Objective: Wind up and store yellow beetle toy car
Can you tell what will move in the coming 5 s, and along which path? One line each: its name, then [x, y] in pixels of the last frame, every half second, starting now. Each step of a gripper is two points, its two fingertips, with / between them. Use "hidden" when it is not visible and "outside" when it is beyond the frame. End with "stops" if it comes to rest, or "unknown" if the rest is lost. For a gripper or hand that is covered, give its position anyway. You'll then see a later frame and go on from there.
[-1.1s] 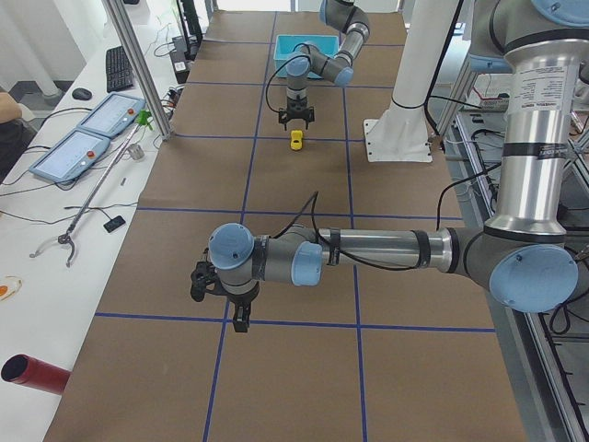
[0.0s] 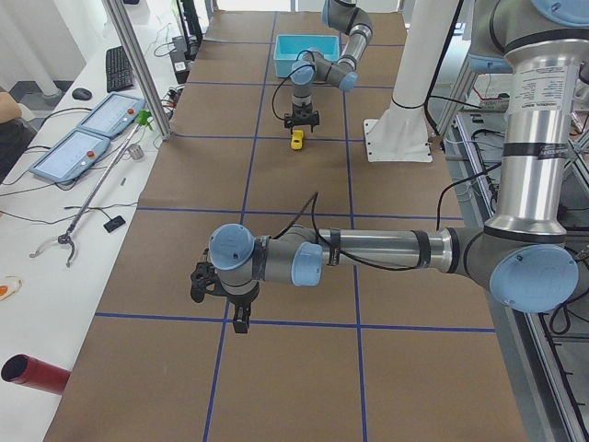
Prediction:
yellow beetle toy car: [296, 140] [296, 140] [296, 140] [291, 136] [278, 117] [272, 85] [270, 53] [285, 45] [296, 43] [302, 48] [301, 51]
robot's right gripper: [308, 134]/[290, 136] [305, 135]/[289, 136] [302, 135]/[287, 136] [295, 133]/[285, 134] [280, 110]/[269, 109] [271, 73]/[260, 72] [276, 48]/[266, 46] [294, 41]/[285, 40] [303, 40]/[294, 41] [305, 42]/[295, 43] [309, 40]/[293, 42]

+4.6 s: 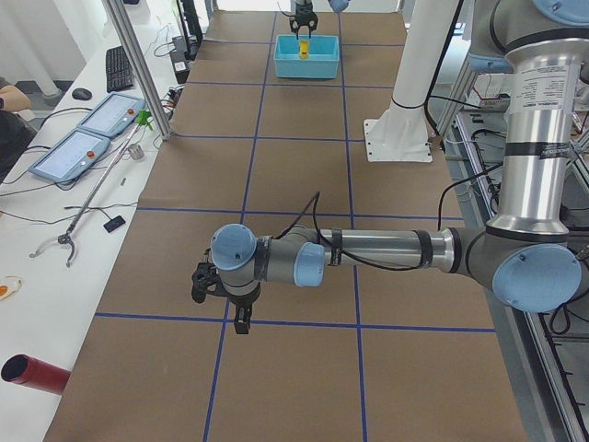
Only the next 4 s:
yellow beetle toy car: [304, 49] [301, 51] [298, 54] stops
robot's right gripper: [307, 42]/[295, 43] [308, 38]/[292, 40] [299, 16]/[284, 13] outside outside [293, 4]/outside stops

